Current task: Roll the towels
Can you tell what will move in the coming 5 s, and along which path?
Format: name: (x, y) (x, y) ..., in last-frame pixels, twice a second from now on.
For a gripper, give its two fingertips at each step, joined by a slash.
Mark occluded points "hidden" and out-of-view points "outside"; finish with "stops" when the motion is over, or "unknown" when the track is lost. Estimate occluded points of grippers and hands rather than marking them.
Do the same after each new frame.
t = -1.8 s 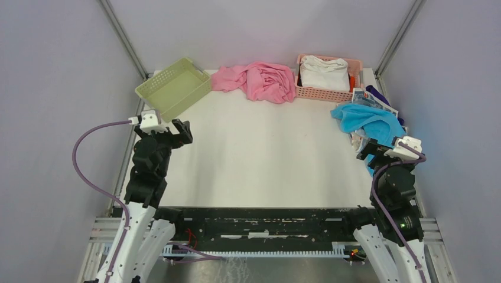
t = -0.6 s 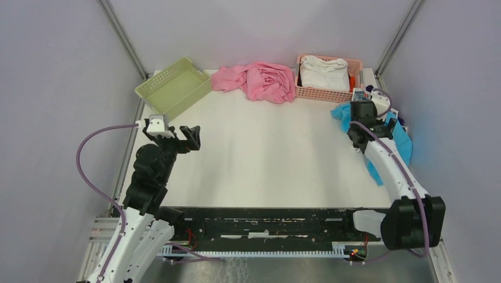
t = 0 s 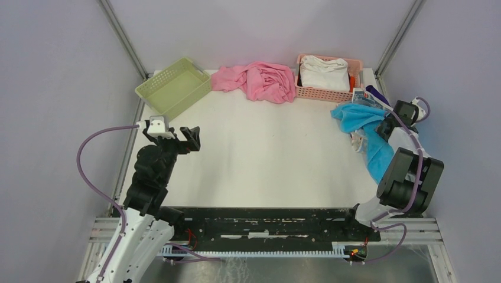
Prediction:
bright blue towel: (377, 135) (374, 135) (374, 136) (374, 137) (374, 137) (371, 133) (348, 112) (262, 130) (246, 132) stops
robot's left gripper: (174, 127)/(197, 126) (182, 128)/(205, 128) (184, 130)/(206, 129) (186, 131)/(209, 131) (186, 131)/(208, 131) (186, 131)/(209, 131) (186, 126)/(208, 126) (194, 130)/(215, 127) (200, 142)/(219, 136) (199, 136)/(218, 129) (202, 114)/(220, 110)
robot's right gripper: (381, 132)/(390, 139) (387, 130)/(387, 130) (393, 121)/(394, 122) (390, 125)/(393, 127) (384, 130)/(391, 134) (390, 128)/(390, 128) (348, 81)/(348, 81) (252, 109)/(259, 105) (273, 133)/(284, 128) (284, 129)/(296, 129) (281, 123)/(291, 122)

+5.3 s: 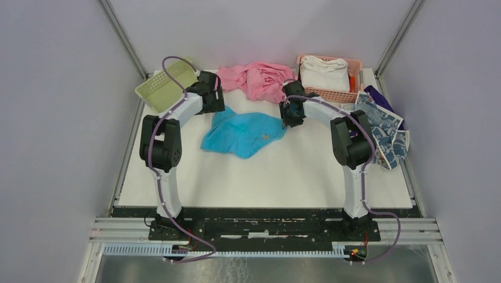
bright blue towel: (243, 133) (259, 134) (259, 134) (261, 135) (261, 137) (256, 140) (256, 140) (256, 141) (257, 137) (259, 121) (252, 123)
robot's left gripper: (203, 112)/(220, 110) (207, 112)/(222, 110) (222, 108)/(230, 107) (232, 108)/(236, 107) (218, 113)/(218, 113) (201, 108)/(201, 108) (201, 110)/(201, 110) (202, 112)/(202, 112) (201, 111)/(201, 111) (190, 84)/(190, 84) (171, 92)/(171, 92)
robot's right gripper: (284, 126)/(291, 126) (302, 130)/(304, 130) (303, 131)/(305, 130) (303, 131)/(305, 130) (310, 132)/(311, 132) (309, 130)/(313, 129) (306, 121)/(310, 120) (307, 126)/(311, 125) (309, 126)/(309, 126) (325, 96)/(325, 96) (332, 102)/(332, 102)

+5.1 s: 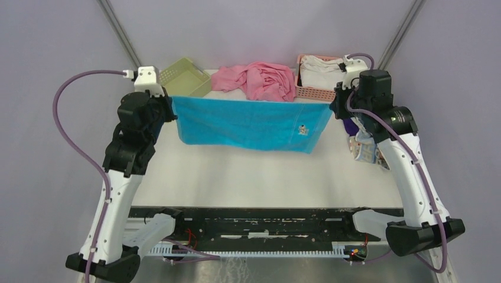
bright blue towel: (250, 124) (254, 138) (259, 130) (260, 133) (259, 139) (258, 145) stops
robot's left gripper: (170, 97)/(170, 97) (196, 114)/(196, 114) (203, 103)/(203, 103) (200, 108)/(200, 108) (197, 118)/(197, 118) (197, 132)/(197, 132) (196, 138)/(198, 138) (185, 150)/(199, 143) (193, 152)/(202, 144) (196, 156)/(203, 150) (198, 155)/(201, 153)
robot's right gripper: (332, 105)/(332, 105) (319, 111)/(319, 111) (317, 102)/(317, 102) (320, 113)/(320, 113) (322, 121)/(322, 121) (319, 143)/(319, 143) (317, 146)/(317, 147) (314, 148)/(322, 149) (315, 149)/(324, 152) (313, 152)/(320, 155) (313, 152)/(319, 155)

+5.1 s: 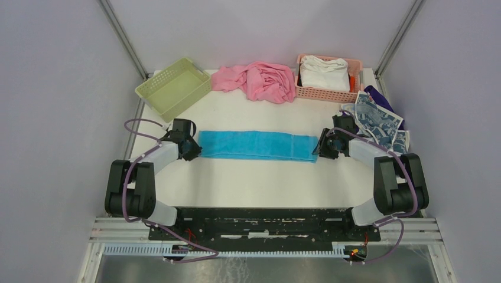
robot's left gripper: (197, 154)/(198, 153) (191, 157)/(193, 155) (191, 156)/(193, 155) (186, 156)/(187, 156) (182, 160)/(189, 155) (194, 134)/(202, 129) (198, 142)/(202, 140) (200, 142)/(206, 139) (199, 142)/(207, 139) (196, 145)/(206, 140) (201, 145)/(214, 140)
robot's right gripper: (314, 152)/(320, 155) (314, 152)/(320, 155) (300, 146)/(305, 149) (300, 153)/(305, 156) (300, 154)/(306, 157) (296, 136)/(302, 138) (301, 143)/(306, 145) (300, 142)/(307, 144) (292, 149)/(300, 150) (307, 154)/(316, 156) (308, 146)/(317, 146)

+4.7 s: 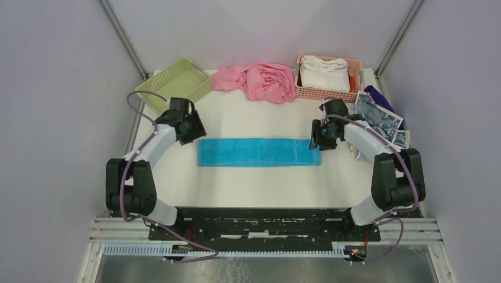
robot's left gripper: (192, 140)/(205, 135) (213, 148)/(226, 145) (203, 138)/(217, 133) (202, 145)/(215, 141) (202, 145)/(215, 141) (202, 146)/(215, 142) (201, 146)/(214, 142) (199, 147)/(213, 143) (202, 146)/(216, 142) (197, 164)/(210, 157) (196, 166)/(209, 157)
robot's right gripper: (310, 148)/(319, 149) (285, 155)/(293, 152) (260, 160)/(262, 154) (255, 162)/(256, 157) (258, 162)/(258, 158) (258, 160)/(258, 160) (258, 162)/(258, 162) (259, 173)/(260, 169) (283, 157)/(289, 152) (302, 165)/(312, 164) (307, 159)/(317, 159)

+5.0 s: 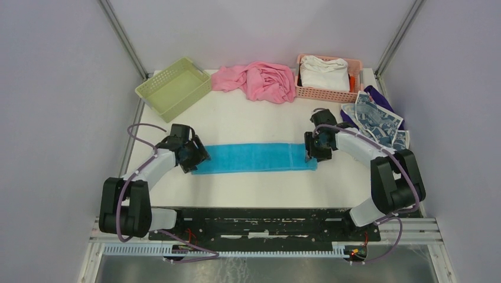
bright blue towel: (254, 158) (254, 158) (255, 158) (276, 156) (283, 150) (276, 152) (268, 152) stops
robot's left gripper: (196, 167)/(209, 158) (183, 145)/(201, 139) (178, 145)/(197, 139) (184, 146)/(203, 141) (209, 153)/(225, 147) (228, 157)/(237, 153) (234, 156)/(236, 155) (236, 157)/(236, 156) (235, 157)/(237, 156) (220, 157)/(229, 153) (237, 152)/(243, 150)
robot's right gripper: (306, 160)/(317, 160) (309, 155)/(319, 155) (310, 159)/(313, 159) (328, 155)/(328, 155) (337, 135)/(337, 135) (291, 140)/(291, 140) (260, 146)/(260, 146) (246, 154)/(246, 154) (241, 156)/(248, 154) (278, 146)/(285, 146) (277, 147)/(282, 148)

